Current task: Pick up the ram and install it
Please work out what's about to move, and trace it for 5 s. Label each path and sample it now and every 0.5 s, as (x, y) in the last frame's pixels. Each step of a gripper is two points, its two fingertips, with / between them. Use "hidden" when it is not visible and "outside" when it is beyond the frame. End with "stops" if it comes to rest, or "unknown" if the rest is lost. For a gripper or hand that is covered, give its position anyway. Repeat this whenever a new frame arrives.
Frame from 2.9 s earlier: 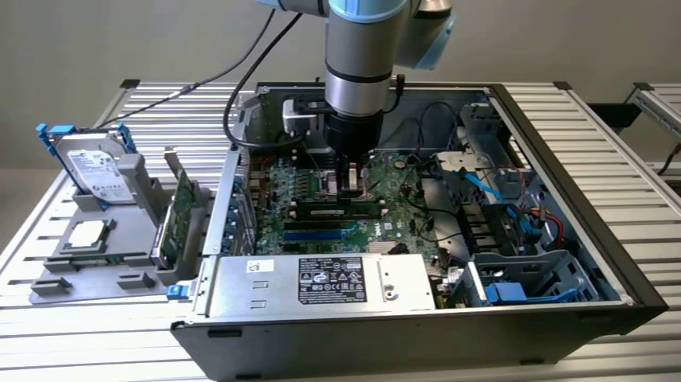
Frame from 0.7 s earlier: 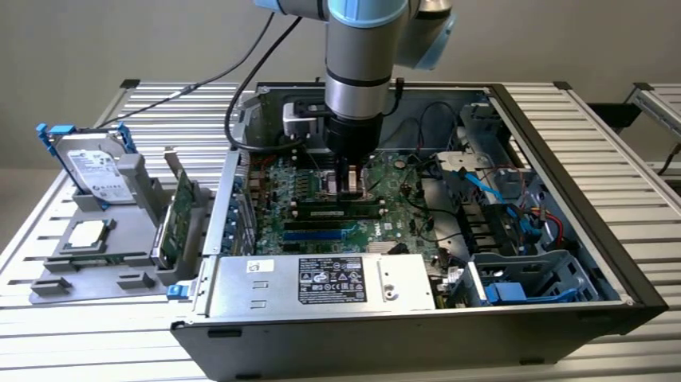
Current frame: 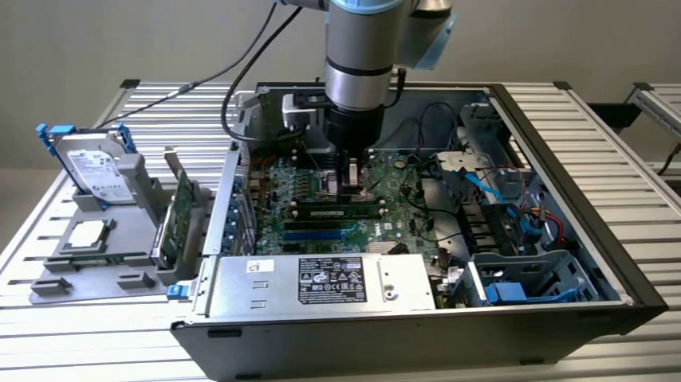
gripper: (343, 201)/(343, 201) (344, 193)/(344, 194) (344, 187)/(344, 188) stops

